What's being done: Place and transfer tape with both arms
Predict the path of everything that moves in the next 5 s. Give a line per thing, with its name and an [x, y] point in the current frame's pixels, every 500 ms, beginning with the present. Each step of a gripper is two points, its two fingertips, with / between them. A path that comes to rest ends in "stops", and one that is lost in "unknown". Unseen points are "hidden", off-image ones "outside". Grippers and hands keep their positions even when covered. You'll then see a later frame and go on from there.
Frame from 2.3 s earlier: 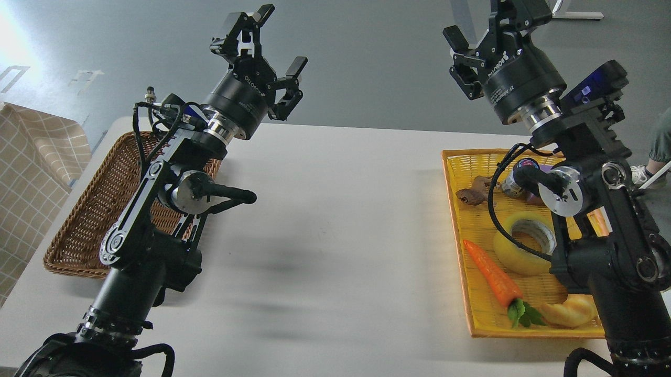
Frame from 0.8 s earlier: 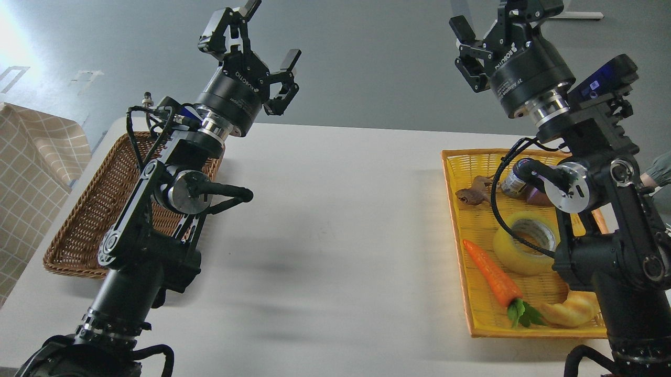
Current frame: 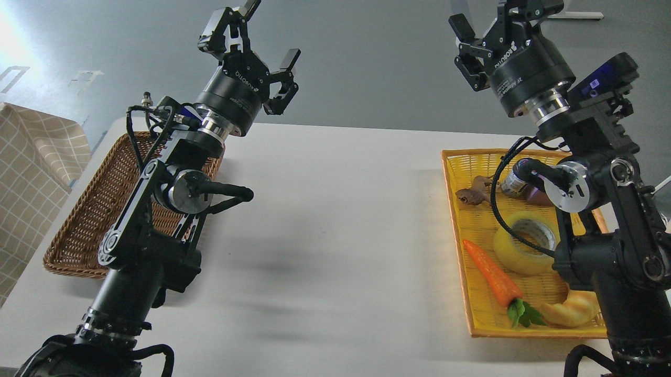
robot's left gripper: [255, 1]/[293, 47] [253, 1]/[291, 47] outside/[292, 45] outside/[294, 40] outside/[296, 29] outside/[295, 31] outside/[294, 34] outside/[292, 39] outside/[290, 46] [249, 6]/[288, 52] [239, 6]/[280, 51]
robot's right gripper: outside/[456, 12] outside/[456, 9] outside/[452, 9] outside outside outside outside [657, 27]/outside [604, 152]/[642, 163] [554, 204]/[597, 203] [557, 219]/[599, 220]

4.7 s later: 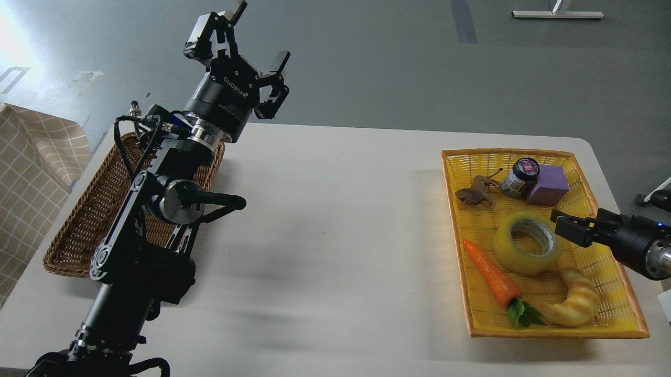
yellow tape roll: [527, 243] [527, 243] [527, 243] [527, 243] [527, 243] [526, 242] [501, 214] [439, 145] [358, 151] [329, 187] [339, 202]
robot's left gripper: [245, 5]/[285, 51] [239, 6]/[280, 51] [239, 10]/[280, 54] [229, 11]/[271, 55] [221, 12]/[264, 55] [221, 14]/[264, 57] [221, 16]/[264, 58] [221, 19]/[264, 61] [222, 21]/[264, 63] [212, 22]/[255, 63] [204, 22]/[247, 63]
robot's right gripper: [551, 211]/[593, 209] [553, 226]/[594, 228] [542, 236]/[581, 240] [530, 234]/[566, 237] [527, 234]/[558, 236] [540, 238]/[550, 238] [541, 233]/[546, 233] [523, 106]/[524, 106] [377, 137]/[377, 137] [353, 180]/[355, 179] [353, 191]/[354, 190]

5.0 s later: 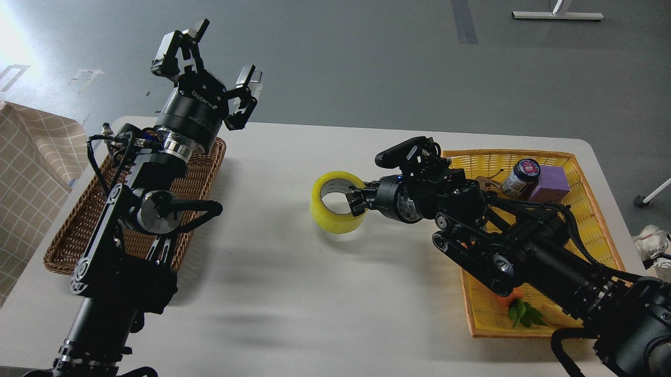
robot's left gripper: [204, 22]/[247, 63] [201, 23]/[244, 64] [198, 24]/[242, 64] [173, 11]/[224, 48] [207, 20]/[248, 62] outside/[250, 41] outside/[238, 15] outside/[252, 20] [351, 78]/[312, 76] [338, 151]/[301, 135] [364, 170]/[328, 155]
robot's right gripper: [353, 191]/[354, 190] [347, 200]/[359, 195] [343, 197]/[372, 187] [346, 78]/[385, 82] outside/[410, 10] outside outside outside outside outside outside

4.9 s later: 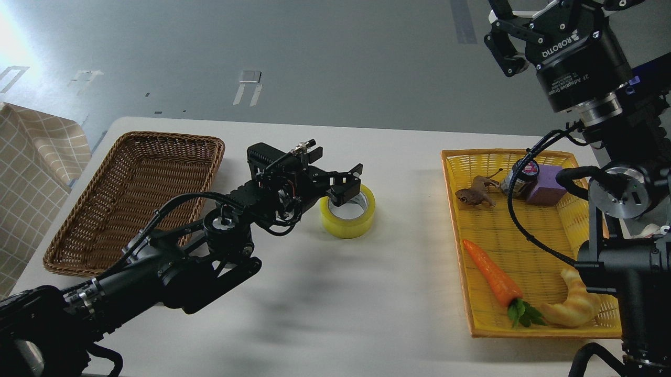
yellow tape roll: [348, 209] [348, 209] [348, 209] [347, 210] [345, 211] [344, 195] [345, 171] [321, 136] [255, 150] [189, 163] [150, 177]
robot's left gripper: [360, 168]/[323, 152] [355, 182]/[319, 167] [349, 194]/[314, 180] [354, 196]/[328, 186] [340, 202]/[325, 196] [333, 197]/[328, 195] [340, 182]/[339, 181] [310, 113]/[308, 112] [207, 90]/[205, 89] [134, 145]/[131, 144] [132, 162]/[129, 161]
robot's right gripper: outside outside outside outside/[497, 5] outside/[498, 11] outside/[497, 22] outside/[501, 26] outside/[501, 27] outside/[500, 29] outside/[494, 32] outside/[494, 36]

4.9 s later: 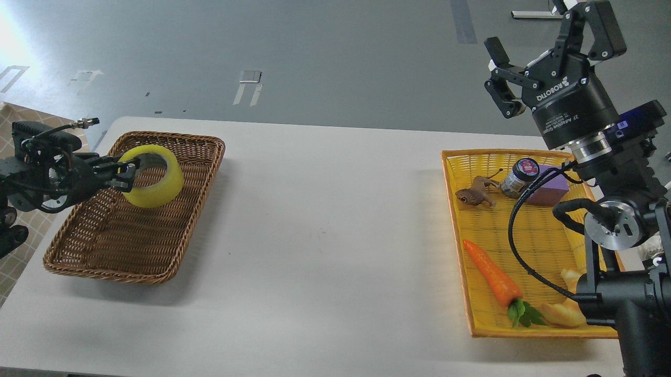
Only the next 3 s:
robot's left gripper: [134, 161]/[131, 160] [128, 172]/[110, 166] [134, 180]/[110, 173] [143, 124]/[112, 125] [173, 33]/[163, 63] outside/[230, 5] outside/[278, 35]
robot's right gripper: outside/[494, 35] outside/[495, 40] outside/[495, 40] outside/[494, 41] outside/[490, 43] outside/[477, 30] outside/[443, 24]

